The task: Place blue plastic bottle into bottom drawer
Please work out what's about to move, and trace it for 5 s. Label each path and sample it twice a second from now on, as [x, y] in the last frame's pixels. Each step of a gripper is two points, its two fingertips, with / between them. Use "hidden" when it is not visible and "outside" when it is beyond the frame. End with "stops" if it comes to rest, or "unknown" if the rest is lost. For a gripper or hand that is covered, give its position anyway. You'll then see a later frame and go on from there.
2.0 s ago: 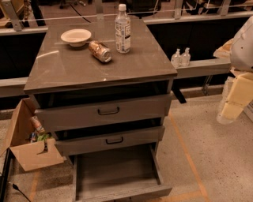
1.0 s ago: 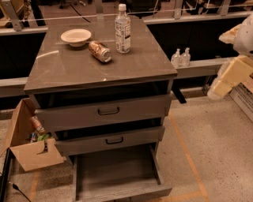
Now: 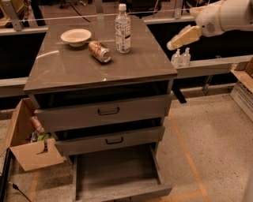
robot gripper with yellow fingers: [169, 46]/[191, 11] [155, 43]/[176, 15] [147, 39]/[169, 15] [136, 41]/[156, 17] [124, 43]/[143, 20] [115, 44]/[134, 23] [111, 44]/[130, 27] [111, 42]/[129, 27] [111, 38]/[124, 27] [113, 34]/[120, 28] [114, 32]/[120, 27]

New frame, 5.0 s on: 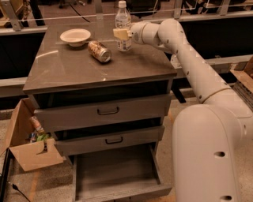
clear plastic bottle with blue label: [123, 28] [127, 28] [132, 30] [133, 37] [131, 41] [130, 46] [128, 58] [128, 82] [128, 106] [128, 122] [130, 129]
robot gripper with yellow fingers: [114, 32]/[120, 27] [117, 33]/[124, 26] [122, 36]/[128, 28] [121, 43]/[128, 35] [119, 47]/[126, 39] [118, 52]/[124, 44] [115, 64]/[123, 55] [114, 87]/[121, 78] [114, 110]/[120, 101] [114, 125]/[119, 116] [117, 132]/[122, 123]

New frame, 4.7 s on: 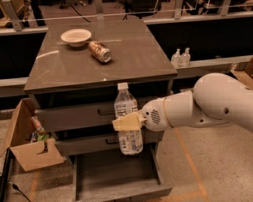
clear plastic bottle with blue label: [128, 122] [131, 133] [132, 141] [129, 153] [127, 159] [126, 161] [126, 165] [124, 171] [121, 178] [119, 182] [119, 179]
robot gripper with yellow fingers: [113, 125]/[119, 116] [118, 135]/[124, 127] [121, 142]/[126, 135] [119, 153]/[124, 147] [118, 158]/[122, 153] [117, 161]/[121, 155] [117, 165]/[121, 159] [116, 170]/[121, 165] [114, 174]/[118, 170] [112, 177]/[116, 174] [113, 174]/[117, 171]

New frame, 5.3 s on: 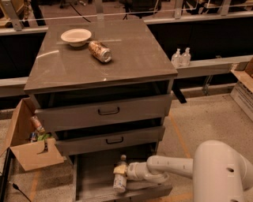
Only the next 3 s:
clear plastic bottle with blue label: [121, 175] [121, 173] [118, 171] [116, 171] [115, 172] [114, 175] [111, 179]
robot gripper with yellow fingers: [114, 171]/[118, 167] [114, 168]/[118, 164] [111, 166]/[116, 163] [110, 168]/[114, 164] [109, 168]/[113, 165] [106, 168]/[114, 165] [104, 165]/[118, 165]

